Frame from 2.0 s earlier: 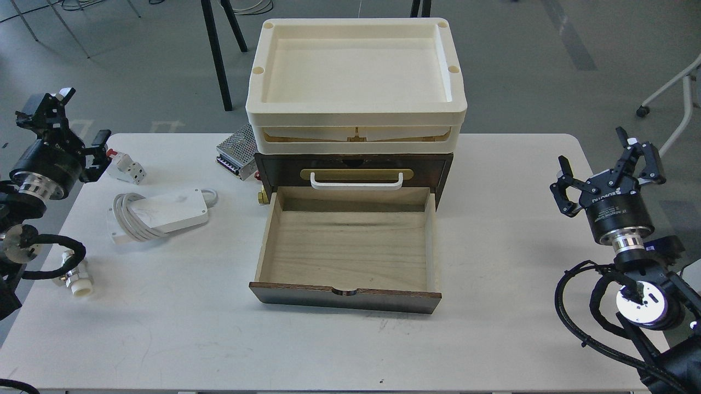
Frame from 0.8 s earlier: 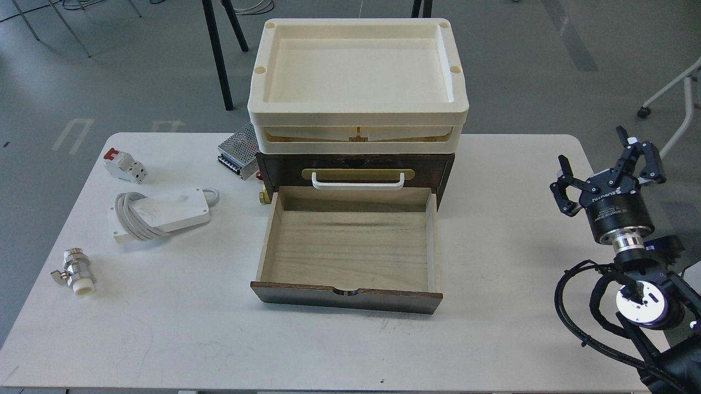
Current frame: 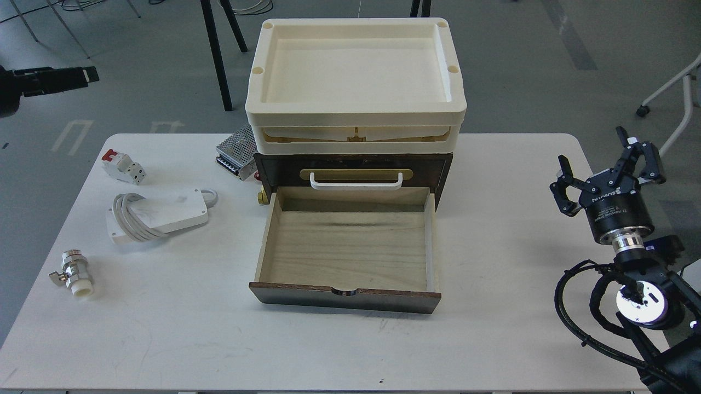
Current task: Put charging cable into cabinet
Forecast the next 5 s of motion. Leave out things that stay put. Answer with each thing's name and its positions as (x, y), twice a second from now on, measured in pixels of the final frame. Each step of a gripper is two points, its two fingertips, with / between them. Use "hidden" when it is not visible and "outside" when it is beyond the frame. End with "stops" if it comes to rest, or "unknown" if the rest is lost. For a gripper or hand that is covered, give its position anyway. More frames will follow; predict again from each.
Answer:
white power strip with coiled cable: (161, 214) (161, 214) (161, 214) (161, 214) (159, 214) (153, 215) (70, 175) (4, 74) hidden hidden hidden
robot's left gripper: (91, 83)/(50, 89) (118, 211)/(78, 206) (133, 218)/(95, 216) (133, 220)/(102, 222) (134, 223)/(124, 223) (120, 216)/(119, 216) (34, 186)/(32, 187) outside outside outside outside

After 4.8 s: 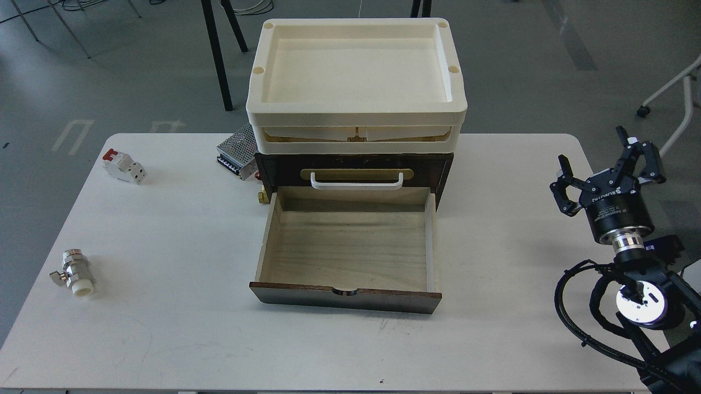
white power strip with coiled cable: hidden (359, 68) (360, 146) (360, 225) (350, 242) (344, 238) (355, 238) (359, 241) (357, 243) (349, 238) (347, 239)
robot's left gripper: outside (323, 40)/(322, 40) (333, 173)/(331, 173) (334, 219)/(333, 219) (321, 217)/(320, 218) (308, 227)/(307, 227) (326, 221)/(325, 222) (329, 224)/(327, 225) (341, 229)/(325, 234) (350, 230)/(330, 236) (349, 231)/(328, 230)

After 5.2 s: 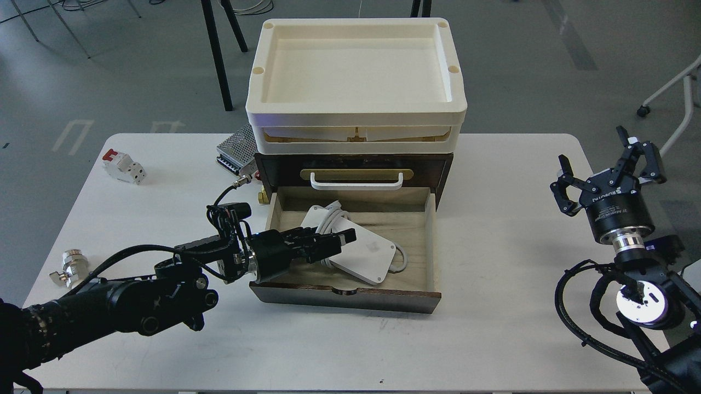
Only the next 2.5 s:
robot's left gripper: (348, 238)/(326, 236) (340, 229)/(317, 224) (327, 220)/(304, 215) (278, 215)/(256, 210) (173, 181)/(160, 202) (94, 116)/(116, 150)

